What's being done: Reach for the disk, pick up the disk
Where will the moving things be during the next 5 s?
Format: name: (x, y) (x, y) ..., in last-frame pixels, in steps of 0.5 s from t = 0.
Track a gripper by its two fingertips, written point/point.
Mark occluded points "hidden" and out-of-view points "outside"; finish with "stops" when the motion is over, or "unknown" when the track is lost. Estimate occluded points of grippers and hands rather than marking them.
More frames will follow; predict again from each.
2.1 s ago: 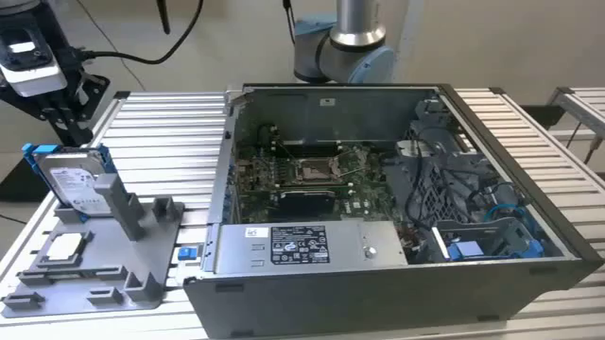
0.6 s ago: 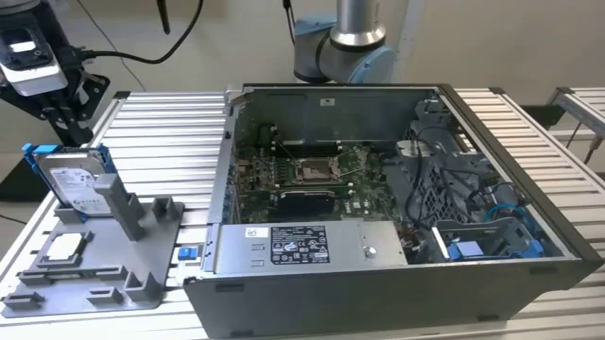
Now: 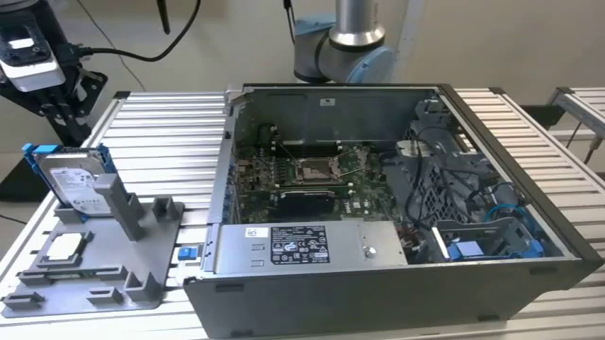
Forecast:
gripper: (84, 137)/(84, 137) (75, 136)/(75, 136) (62, 137)/(62, 137) (52, 137)/(52, 137) (42, 137)/(42, 137) (35, 137)/(35, 137) stops

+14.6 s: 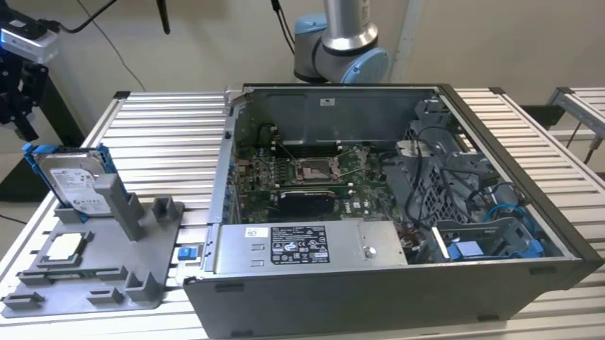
gripper: (30, 139)/(30, 139) (30, 140)/(30, 140) (29, 140)/(29, 140) (29, 140)/(29, 140) (29, 140)/(29, 140) (36, 131)/(17, 145) (46, 117)/outside (46, 117)/outside (46, 117)/outside (47, 118)/(1, 153) (50, 121)/(6, 156)

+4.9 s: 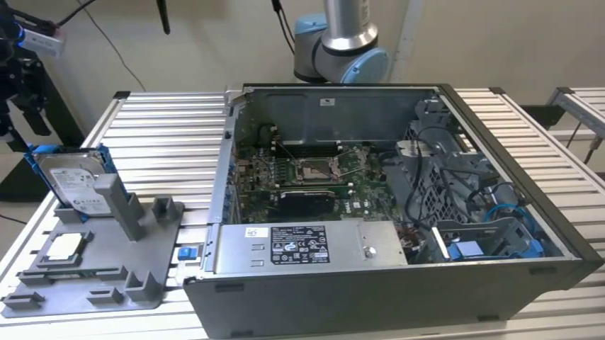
gripper: (49, 120)/(5, 155) (53, 123)/(10, 158) (55, 126)/(15, 161) (58, 129)/(20, 164) (61, 133)/(24, 168) (64, 137)/(29, 172) (66, 141)/(33, 177) (69, 145)/(37, 181) (73, 149)/(42, 185) (76, 153)/(46, 189) (78, 157)/(49, 193)

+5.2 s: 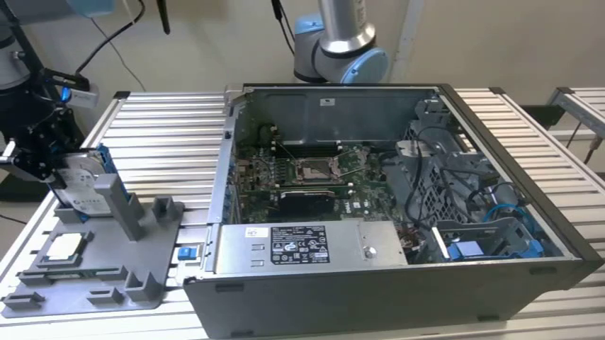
gripper: (78, 158)/(49, 194) (80, 159)/(51, 195) (81, 161)/(53, 197) (82, 161)/(53, 197) (72, 184)/(72, 184) stops

